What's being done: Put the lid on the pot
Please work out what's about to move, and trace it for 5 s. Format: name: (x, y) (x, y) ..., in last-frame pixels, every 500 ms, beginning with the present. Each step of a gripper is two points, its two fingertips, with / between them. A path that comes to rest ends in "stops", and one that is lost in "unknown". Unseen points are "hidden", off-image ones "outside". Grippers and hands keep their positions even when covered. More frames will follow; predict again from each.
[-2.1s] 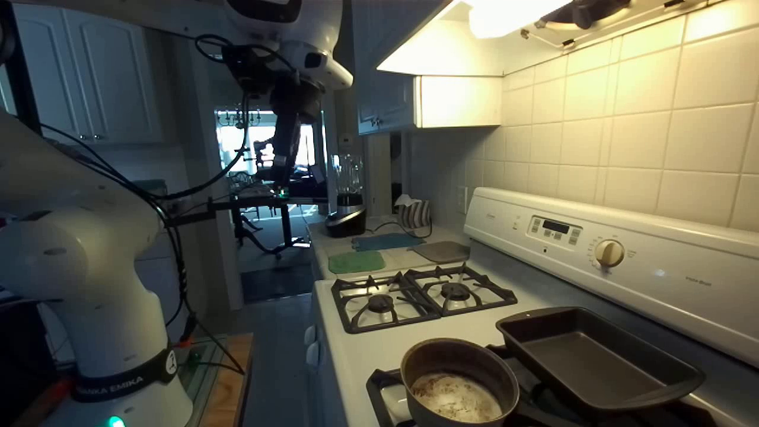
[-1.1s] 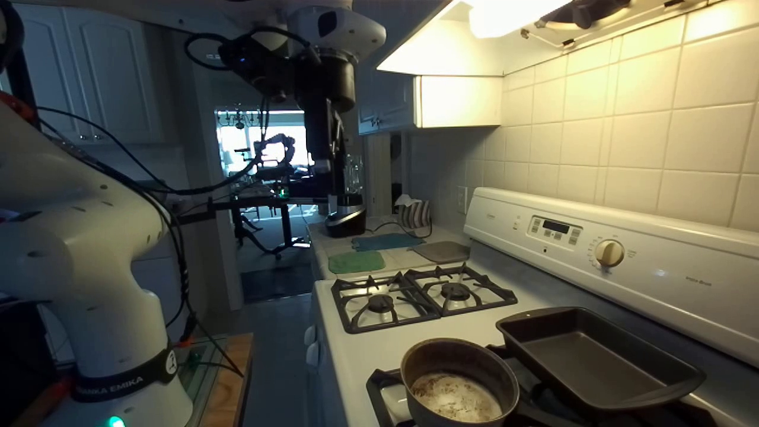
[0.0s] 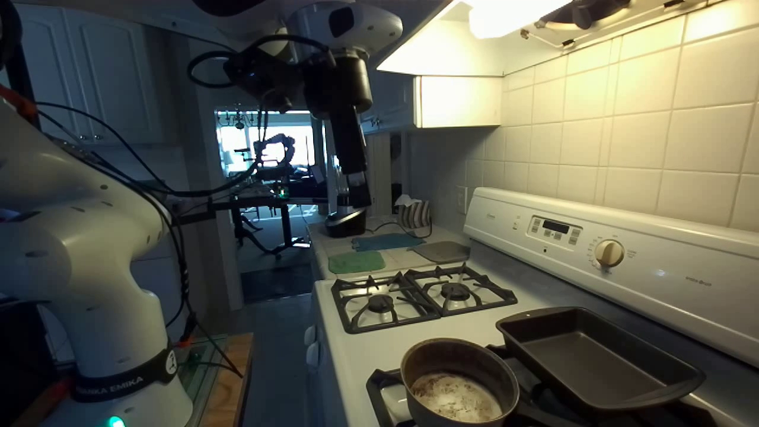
gripper: (363, 206)/(364, 202) (371, 203)/(380, 187) (374, 255)/(387, 228) (389, 244)/(396, 220) (393, 221)/(396, 200) (394, 220)/(397, 200) (432, 257)/(425, 232) (484, 310)/(460, 271) (530, 373)/(497, 319) outside/(515, 375) outside/(524, 383)

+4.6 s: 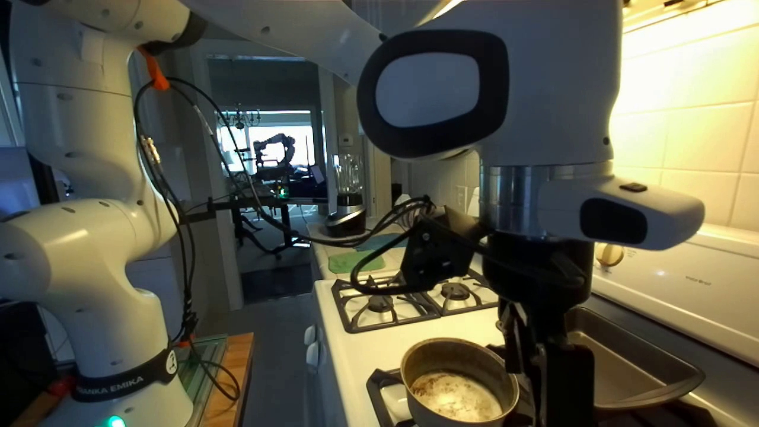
gripper: outside/(518, 378) outside/(524, 387) outside outside outside outside outside outside outside outside outside

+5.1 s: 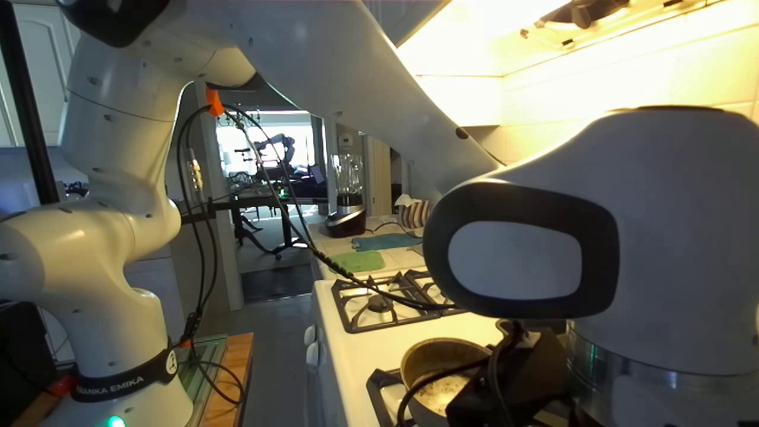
silver pot lid: hidden hidden hidden hidden hidden hidden (579, 406) (522, 362) (490, 354) (472, 358) (464, 361)
gripper: outside outside outside outside outside outside (568, 394)/(566, 379) (518, 341)/(515, 331) (491, 339)/(486, 330) (469, 343)/(465, 334) (462, 347)/(457, 337)

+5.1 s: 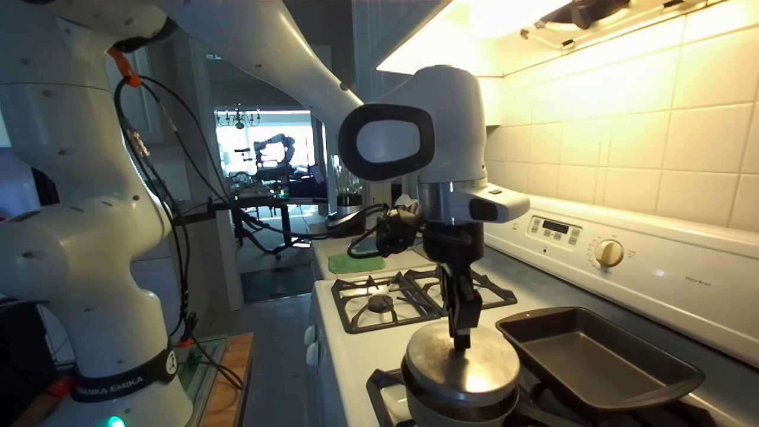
gripper: (463, 347)/(458, 338) (464, 348)/(460, 338) (462, 352)/(458, 342) (458, 357)/(454, 347) (457, 359)/(453, 349) (463, 358)/(459, 348) (465, 358)/(460, 348) (464, 358)/(460, 348) (461, 360)/(456, 350) (462, 364)/(454, 345) (468, 362)/(451, 328)

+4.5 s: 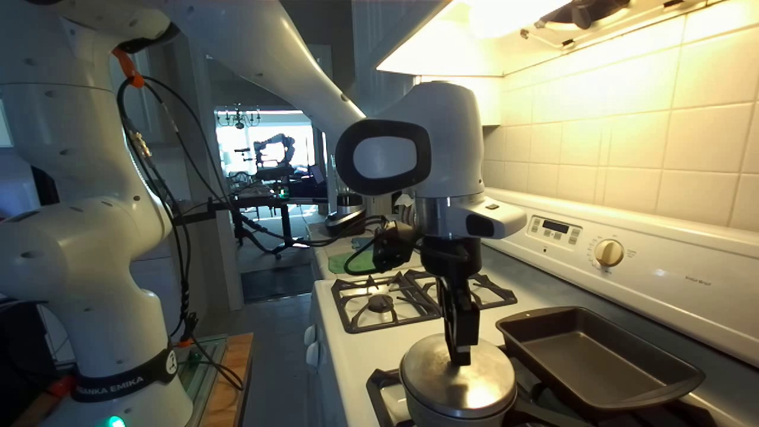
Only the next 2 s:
gripper: (463, 364)/(454, 344) (468, 361)/(451, 327) (472, 335)/(452, 305) (465, 318)/(447, 290) (458, 306)/(440, 279)

